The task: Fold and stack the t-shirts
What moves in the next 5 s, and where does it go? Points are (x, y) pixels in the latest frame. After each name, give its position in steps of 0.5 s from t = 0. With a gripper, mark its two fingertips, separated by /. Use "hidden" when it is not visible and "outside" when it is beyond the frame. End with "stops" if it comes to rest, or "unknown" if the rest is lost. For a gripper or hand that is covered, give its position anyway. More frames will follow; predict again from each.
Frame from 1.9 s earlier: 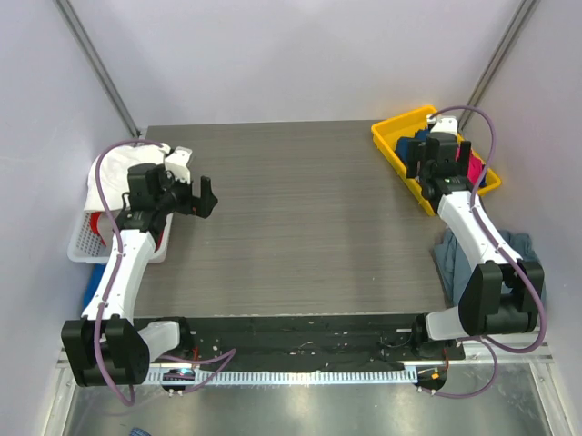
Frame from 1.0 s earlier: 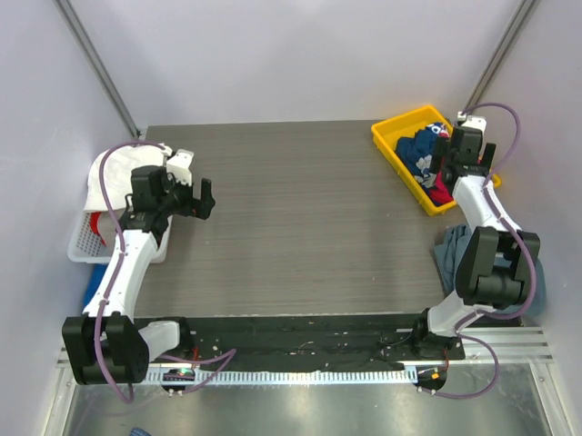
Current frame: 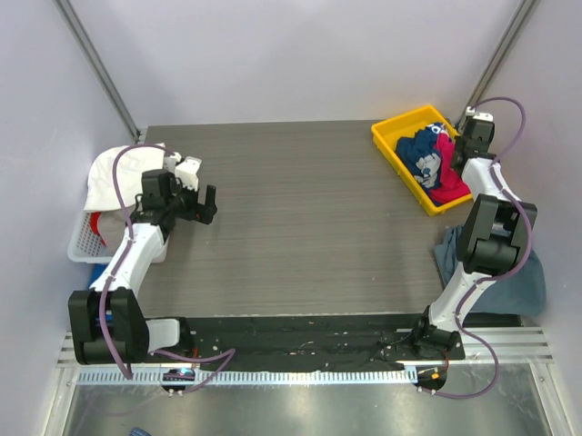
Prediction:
red t-shirt: (450, 172) (444, 166) (437, 161) (423, 153) (404, 146) (370, 158) (322, 187) (300, 210) (297, 224) (289, 230) (285, 232)
robot's left gripper: (189, 200)/(216, 209) (189, 200)/(216, 208) (189, 198)/(217, 206) (186, 197)/(214, 204) (186, 198)/(214, 205) (186, 199)/(214, 206) (185, 199)/(214, 206) (178, 195)/(208, 201) (159, 174)/(193, 177) (154, 174)/(189, 176) (164, 180)/(198, 183)
robot's right gripper: (463, 165)/(463, 165) (460, 160)/(460, 160) (435, 114)/(435, 114) (422, 72)/(422, 72) (397, 64)/(397, 64) (346, 79)/(346, 79) (291, 109)/(291, 109) (270, 141)/(270, 141) (259, 204)/(259, 204) (239, 230)/(244, 223) (252, 235)/(262, 220)

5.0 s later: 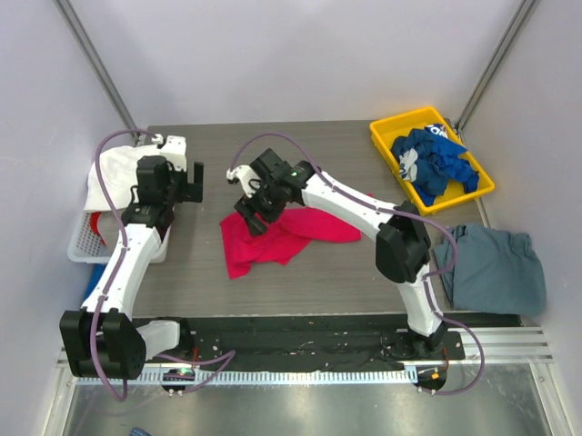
robot's left gripper: (164, 180)/(198, 183) (192, 215)/(218, 225) (208, 225)/(229, 233) (217, 216)/(232, 222) (224, 214)/(235, 219) (231, 217)/(231, 217) (226, 212)/(226, 212) (224, 213)/(224, 213) (223, 215)/(223, 215) stops
robot's right gripper: (252, 235)/(263, 220) (295, 217)/(309, 201) (302, 217)/(315, 203) (307, 223)/(319, 209) (309, 224)/(321, 211) (313, 223)/(323, 212) (345, 218)/(357, 209) (345, 206)/(357, 198) (340, 205)/(350, 199) (342, 207)/(351, 203) (347, 205)/(347, 205)

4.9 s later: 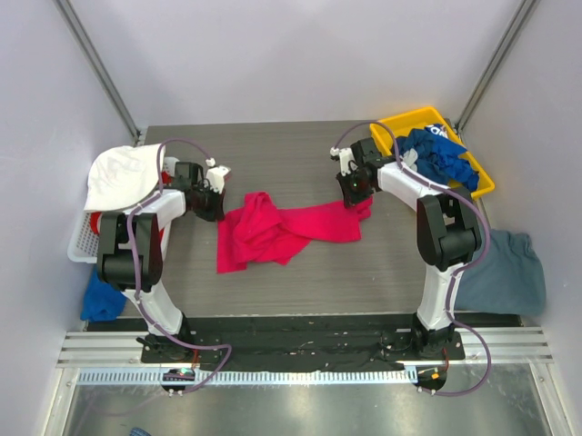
red t-shirt: (283, 230) (284, 221) (287, 208) (294, 178) (286, 158) (285, 140) (284, 123) (281, 122) (278, 122) (279, 135) (266, 122)
robot's left gripper: (223, 217)/(223, 217) (223, 217)/(223, 217) (217, 181)/(217, 181) (199, 144)/(199, 144) (186, 93)/(186, 93) (184, 69)/(184, 69) (180, 29)/(180, 29) (143, 3)/(143, 3) (126, 8)/(126, 8) (161, 10)/(161, 11) outside
robot's right gripper: (347, 205)/(347, 205) (347, 204)/(347, 204) (358, 159)/(358, 159) (374, 122)/(374, 122) (381, 95)/(381, 95) (387, 67)/(387, 67) (404, 59)/(404, 59) (415, 49)/(415, 49) (440, 35)/(440, 35) (393, 50)/(393, 50) (418, 28)/(418, 28)

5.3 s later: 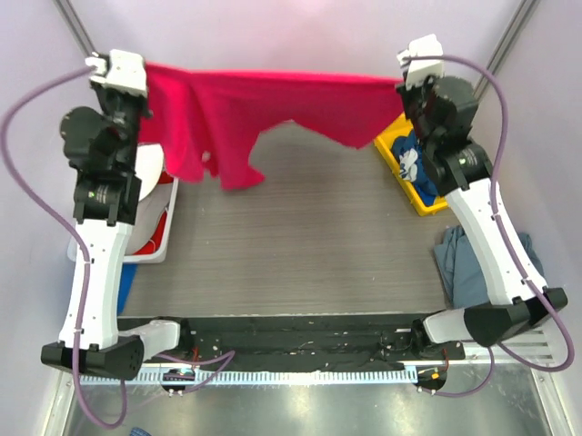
red t-shirt: (259, 114) (266, 99) (272, 84) (278, 79) (283, 108) (287, 137) (285, 108) (283, 115) (286, 172) (287, 195) (293, 208)
robot's left gripper: (133, 63)/(133, 63) (178, 148)/(178, 148) (174, 71)/(174, 71) (128, 1)/(128, 1) (175, 133)/(175, 133) (178, 163)/(178, 163) (153, 27)/(153, 27) (136, 39)/(136, 39) (183, 169)/(183, 169) (187, 218)/(187, 218) (192, 253)/(195, 259)
robot's right gripper: (418, 81)/(418, 81) (400, 148)/(400, 148) (392, 89)/(392, 89) (424, 27)/(424, 27) (404, 134)/(404, 134) (397, 165)/(397, 165) (410, 44)/(410, 44) (427, 60)/(427, 60) (401, 164)/(401, 164) (400, 212)/(400, 212) (402, 228)/(404, 227)

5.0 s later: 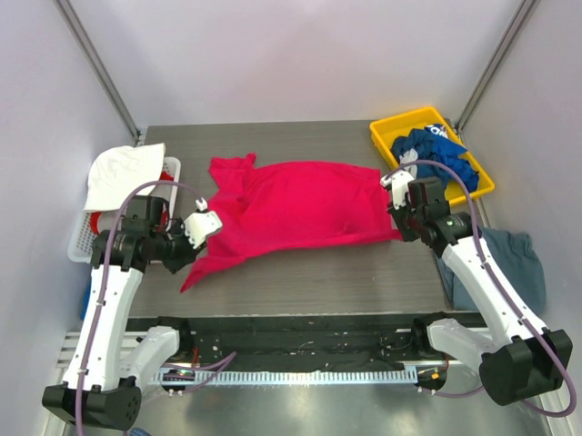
red t-shirt: (294, 209) (288, 225) stops
robot's left gripper: (192, 253)/(195, 259) (187, 200)/(212, 224) (207, 166)/(231, 179) (220, 163)/(237, 174) (229, 174)/(238, 180) (233, 183)/(234, 183) (209, 175)/(209, 176) (190, 202)/(191, 203) (179, 164)/(204, 178) (209, 155)/(231, 169) (215, 150)/(236, 165)
robot's right gripper: (402, 228)/(404, 227) (391, 230)/(415, 216) (369, 183)/(390, 172) (365, 182)/(384, 172) (367, 182)/(384, 173) (369, 185)/(384, 177) (371, 188)/(384, 180) (372, 187)/(385, 180) (371, 188)/(385, 180) (367, 180)/(387, 170) (361, 167)/(381, 157)

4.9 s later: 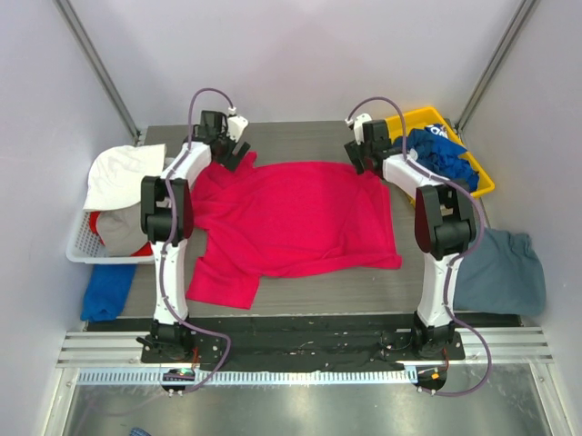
red t-shirt: (285, 223) (285, 223) (286, 221) (287, 217) (288, 213) (288, 213) (288, 213) (288, 213) (288, 213) (287, 211) (286, 208)
robot's left gripper: (215, 150)/(236, 165) (216, 153)/(237, 168) (217, 143)/(238, 159) (217, 132)/(237, 149) (218, 120)/(235, 138) (224, 109)/(239, 128) (216, 101)/(233, 117) (195, 97)/(220, 116) (202, 161)/(221, 181) (205, 151)/(223, 171) (206, 146)/(224, 166)
robot's right gripper: (362, 165)/(382, 155) (360, 171)/(378, 160) (360, 160)/(378, 149) (360, 154)/(377, 141) (362, 148)/(378, 135) (365, 145)/(380, 132) (365, 147)/(382, 133) (349, 141)/(371, 125) (348, 167)/(369, 152) (347, 175)/(367, 160) (348, 177)/(367, 162)

